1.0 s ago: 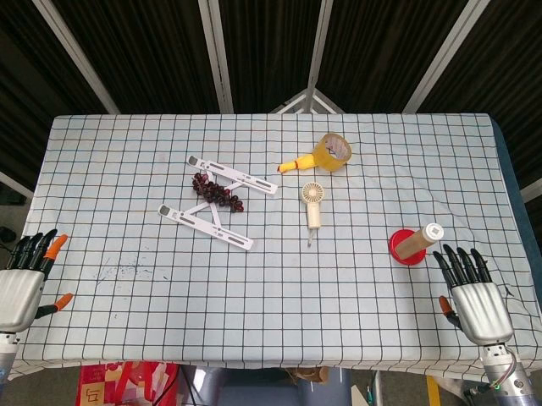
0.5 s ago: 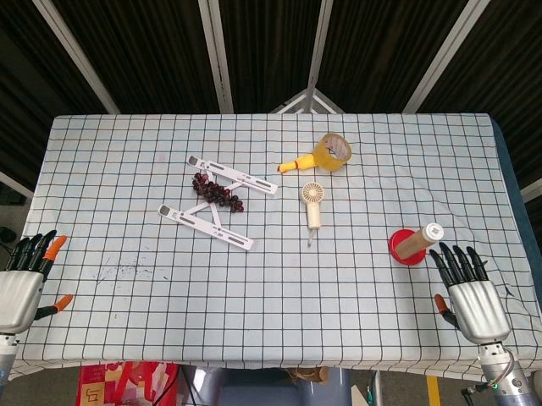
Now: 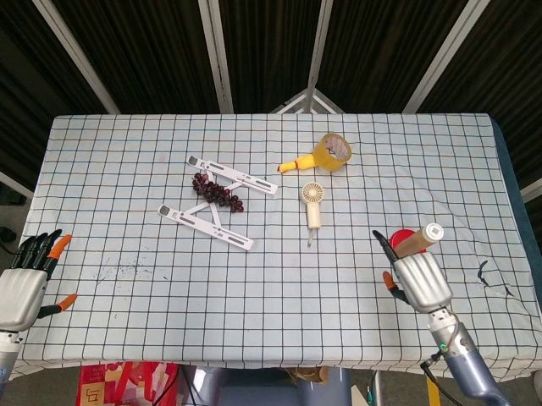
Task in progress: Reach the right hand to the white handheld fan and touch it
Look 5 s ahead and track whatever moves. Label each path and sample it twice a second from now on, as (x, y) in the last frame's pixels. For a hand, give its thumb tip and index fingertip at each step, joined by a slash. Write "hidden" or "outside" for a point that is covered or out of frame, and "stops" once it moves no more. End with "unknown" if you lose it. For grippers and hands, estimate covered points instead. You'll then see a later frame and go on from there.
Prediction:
right hand: (385, 272)/(374, 231) (340, 248)/(328, 216) (324, 235)/(314, 205) (322, 231)/(314, 202) (323, 232)/(316, 204) (320, 234)/(311, 205) (321, 232)/(314, 203) (323, 233)/(316, 204) (322, 236)/(315, 205) (323, 238)/(316, 206) (329, 231)/(321, 199)

